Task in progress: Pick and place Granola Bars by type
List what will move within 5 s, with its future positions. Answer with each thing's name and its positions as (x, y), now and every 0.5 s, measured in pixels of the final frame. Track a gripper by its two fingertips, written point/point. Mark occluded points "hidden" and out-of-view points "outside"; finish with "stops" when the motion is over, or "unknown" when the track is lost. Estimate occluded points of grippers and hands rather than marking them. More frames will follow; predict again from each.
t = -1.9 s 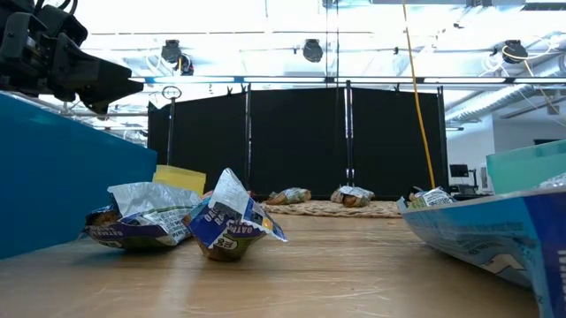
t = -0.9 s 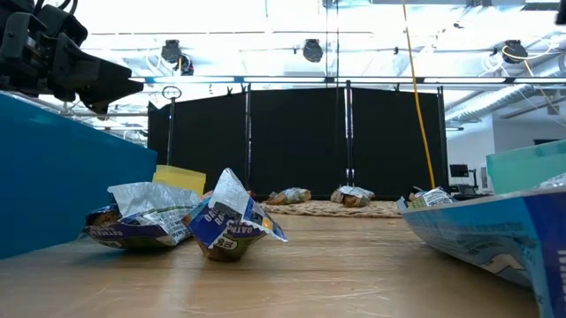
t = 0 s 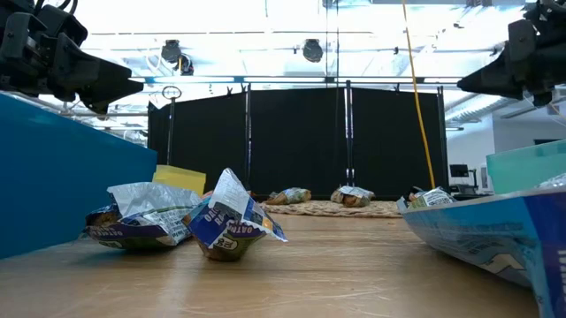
robot's left gripper: (143, 87)/(131, 74) (143, 86)/(131, 74) (143, 86)/(131, 74) (143, 86)/(131, 74) (143, 86)/(131, 74) (143, 86)/(131, 74) (143, 86)/(131, 74) (144, 74)/(132, 59) (146, 94)/(139, 75) (171, 121)/(177, 106) (212, 145)/(226, 137)
robot's right gripper: (463, 78)/(466, 81) (460, 86)/(462, 87) (411, 66)/(411, 67) (391, 60)/(390, 63) (406, 57)/(406, 58) (415, 76)/(414, 77) (418, 72)/(418, 72) (418, 73)/(418, 73) (417, 78)/(417, 78) stops

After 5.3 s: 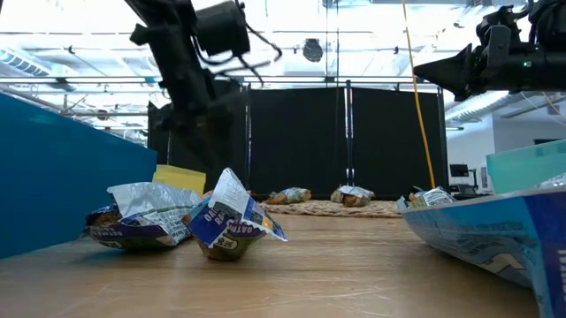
red-wrapped granola bar: (227, 200) (227, 200) (227, 200) (227, 200) (227, 200) (233, 190) (257, 137) (309, 58) (316, 40) (322, 23) (322, 19)
yellow plastic container: (172, 186) (172, 186) (172, 186) (144, 151) (171, 187) stops
robot's left gripper: (211, 169)/(226, 167) (196, 188)/(212, 190) (198, 194)/(215, 196) (201, 203)/(217, 206) (202, 202)/(218, 204) (219, 202)/(221, 202) (241, 135)/(242, 135) (296, 68)/(296, 68) (290, 26)/(289, 25) (312, 35)/(311, 34) (312, 33)/(311, 33)
robot's right gripper: (417, 82)/(417, 82) (417, 83)/(417, 83) (417, 83)/(417, 83) (417, 84)/(416, 84) (417, 84)/(416, 84) (417, 84)/(416, 84) (416, 86)/(416, 87) (416, 85)/(416, 86) (429, 36)/(428, 38) (401, 30)/(400, 32) (360, 14)/(360, 15)

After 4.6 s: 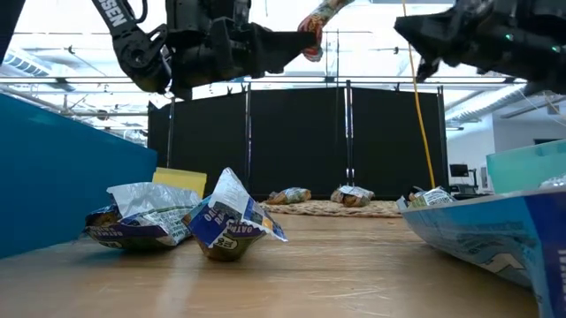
red-wrapped granola bar: (324, 19) (322, 19) (322, 19) (322, 19) (323, 19) (324, 19) (324, 19) (322, 15) (353, 37) (405, 18) (443, 34)
robot's left gripper: (314, 34)/(313, 34) (312, 34)/(311, 33) (312, 35)/(311, 34) (312, 35)/(311, 34) (312, 35)/(311, 34) (312, 35)/(311, 34) (313, 34)/(310, 32) (301, 16)/(297, 9) (271, 39)/(268, 32) (248, 59)/(245, 54) (235, 61)/(233, 55)
robot's right gripper: (392, 21)/(392, 22) (356, 17)/(355, 17) (357, 10)/(354, 15) outside/(347, 5) outside/(339, 9) outside/(340, 5) (342, 0)/(342, 1) (349, 0)/(348, 1) (374, 11)/(374, 11) outside outside

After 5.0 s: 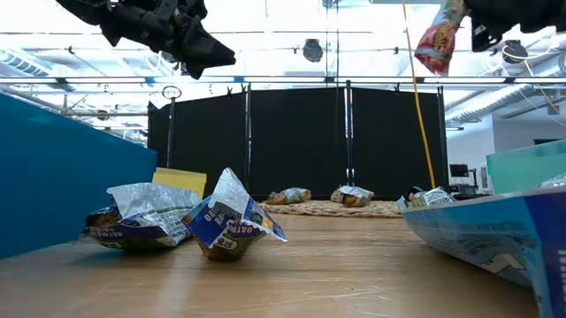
red-wrapped granola bar: (443, 34) (500, 47) (557, 60) hidden hidden hidden hidden hidden hidden hidden hidden
robot's left gripper: (235, 61)/(233, 55) (236, 62)/(234, 56) (236, 62)/(234, 56) (236, 62)/(234, 56) (236, 62)/(234, 56) (236, 62)/(234, 56) (236, 62)/(234, 56) (236, 62)/(234, 56) (239, 54)/(238, 48) (224, 57)/(219, 51) (177, 81)/(175, 75)
robot's right gripper: outside outside/(506, 1) outside outside outside outside outside outside (466, 20)/(447, 40) (397, 61)/(395, 71) (391, 72)/(391, 80)

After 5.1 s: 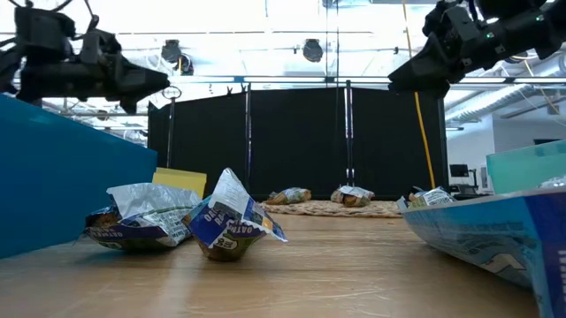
robot's left gripper: (171, 82)/(169, 77) (158, 128)/(160, 124) (155, 129)/(158, 127) (139, 103)/(140, 100) (141, 94)/(139, 90) (143, 89)/(140, 85) (139, 76)/(134, 70) (144, 83)/(141, 78) stops
robot's right gripper: (390, 76)/(390, 84) (388, 82)/(389, 89) (388, 83)/(389, 90) (389, 85)/(389, 93) (387, 79)/(386, 89) (419, 133)/(420, 134) (421, 170)/(425, 170) (424, 181)/(433, 180) (423, 181)/(438, 182) (426, 193)/(442, 192) (427, 201)/(440, 201)

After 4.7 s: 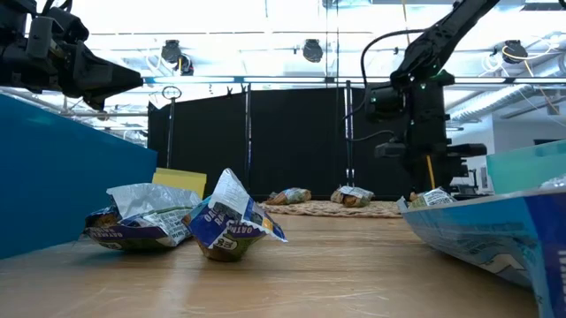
orange-wrapped granola bar: (424, 201) (415, 197) (405, 192) (362, 136) (329, 87) (330, 70) (316, 73) (332, 50) (342, 37) (349, 35) (348, 36)
robot's left gripper: (144, 82)/(141, 78) (144, 83)/(141, 78) (144, 83)/(141, 78) (144, 82)/(141, 78) (144, 79)/(141, 74) (143, 46)/(140, 39) (149, 59)/(149, 52) (190, 44)/(187, 36) (253, 7)/outside (298, 21)/(289, 8) (311, 15)/outside
robot's right gripper: (429, 200)/(445, 199) (426, 201)/(431, 201) (400, 190)/(400, 190) (360, 131)/(360, 131) (318, 63)/(318, 63) (316, 47)/(316, 47) (301, 58)/(301, 58) (318, 20)/(318, 20) (319, 17)/(319, 17) (325, 12)/(325, 12) (324, 12)/(324, 12)

